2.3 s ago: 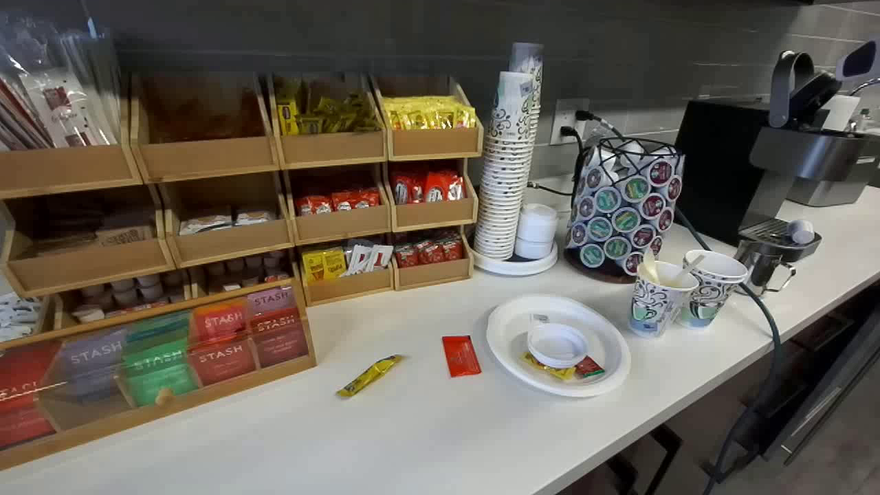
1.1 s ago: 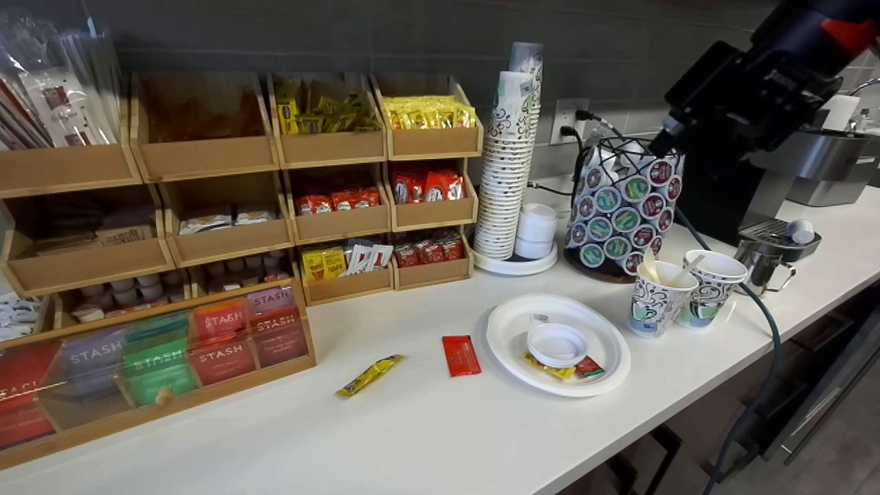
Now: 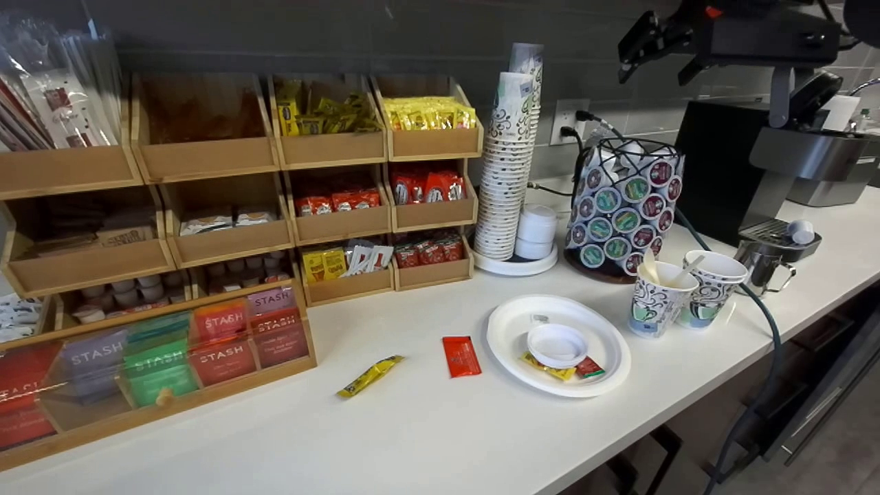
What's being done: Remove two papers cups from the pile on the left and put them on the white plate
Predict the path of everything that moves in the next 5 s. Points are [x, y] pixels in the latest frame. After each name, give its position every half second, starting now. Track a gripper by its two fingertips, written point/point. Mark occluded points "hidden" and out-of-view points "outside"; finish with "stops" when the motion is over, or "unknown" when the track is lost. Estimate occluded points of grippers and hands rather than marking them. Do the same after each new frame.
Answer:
gripper: [679, 79]/[624, 78] [662, 87]/[608, 84] [617, 69]/[576, 59] [587, 66]/[551, 50] [571, 72]/[535, 59] [540, 90]/[504, 89] [521, 102]/[484, 106] [520, 114]/[483, 118] [525, 119]/[488, 118] [526, 117]/[489, 116] [537, 101]/[501, 98]

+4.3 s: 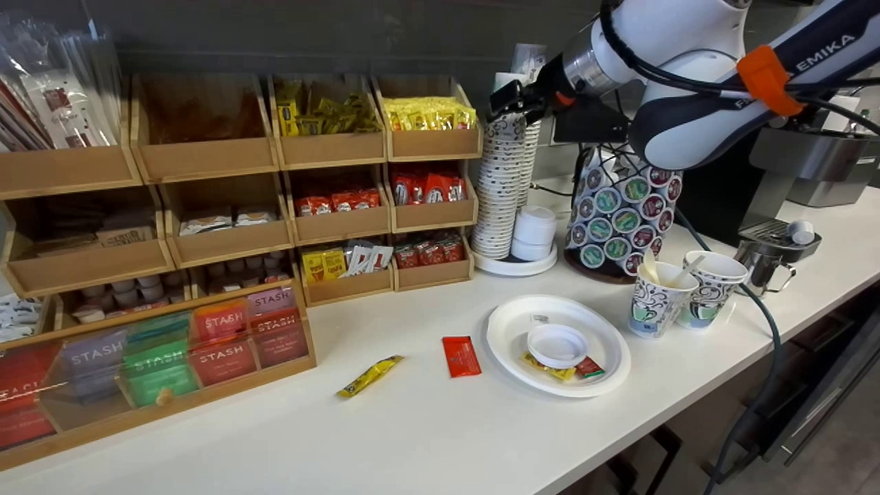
gripper: [526, 118]/[489, 116] [535, 105]/[499, 102] [537, 101]/[500, 98] [543, 90]/[506, 87] [538, 85]/[501, 81] [533, 87]/[495, 84] [522, 89]/[494, 87] [524, 76]/[497, 73] [526, 64]/[499, 61] [522, 66]/[495, 62] [519, 62]/[492, 58]

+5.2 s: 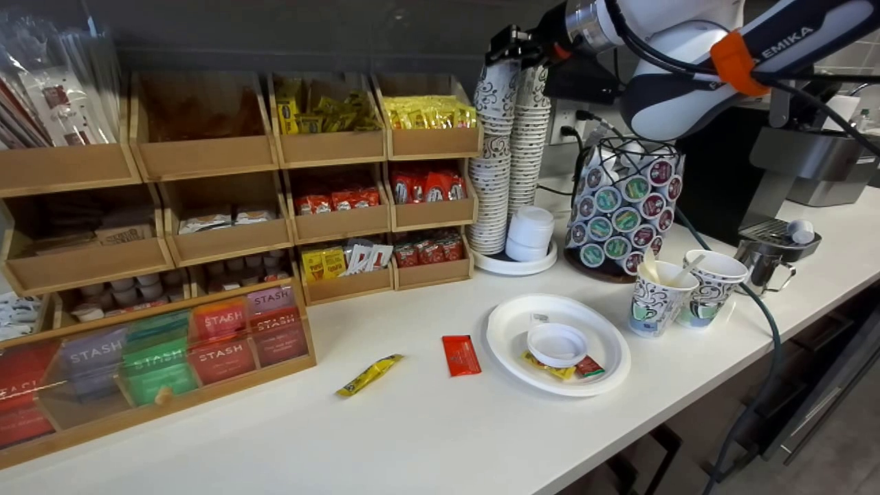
gripper: [515, 65]/[488, 60] [526, 64]/[499, 61] [534, 67]/[496, 62] [530, 75]/[493, 72] [522, 65]/[498, 63] [513, 65]/[505, 64] [529, 66]/[497, 64] [529, 68]/[490, 65] [521, 68]/[497, 67] [512, 60]/[509, 60] [514, 58]/[508, 58]

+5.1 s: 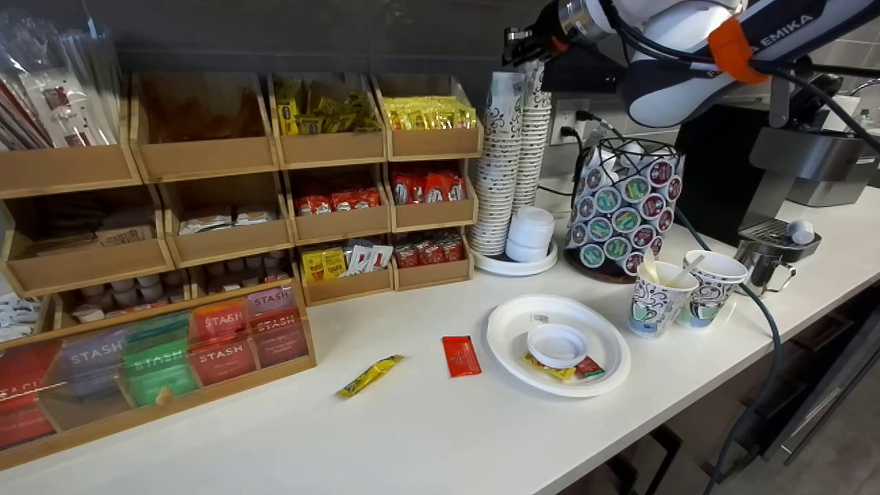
patterned paper cups: [506, 96] [506, 96] [506, 96] [506, 95] [509, 85] [512, 74] [507, 67] [508, 60] [506, 56] [518, 48] [535, 39]
gripper: [514, 59]/[504, 59] [521, 63]/[489, 62] [533, 66]/[492, 64] [529, 75]/[492, 73] [523, 73]/[498, 72] [535, 44]/[510, 40] [528, 34]/[504, 28] [536, 19]/[511, 14] [530, 23]/[507, 16] [554, 2]/outside outside

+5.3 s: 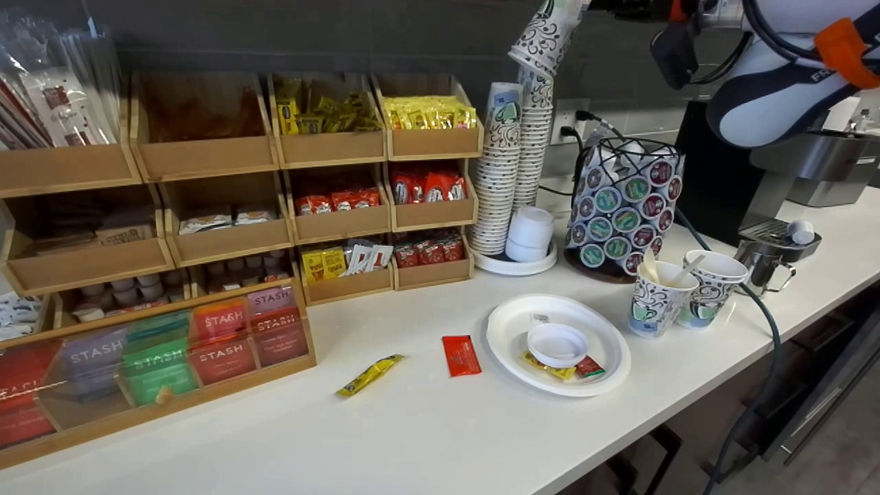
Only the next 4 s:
patterned paper cups: [547, 33] [555, 73] [559, 119] [560, 147] [559, 192] [553, 242] [533, 274] [514, 290] [500, 298]
gripper: outside [582, 43]/[572, 28] [580, 89]/[570, 81] [577, 114]/[571, 107] [568, 143]/[566, 136] [564, 195]/[561, 200] [531, 230]/[525, 242] [533, 243]/[526, 257] [545, 210]/[536, 222]

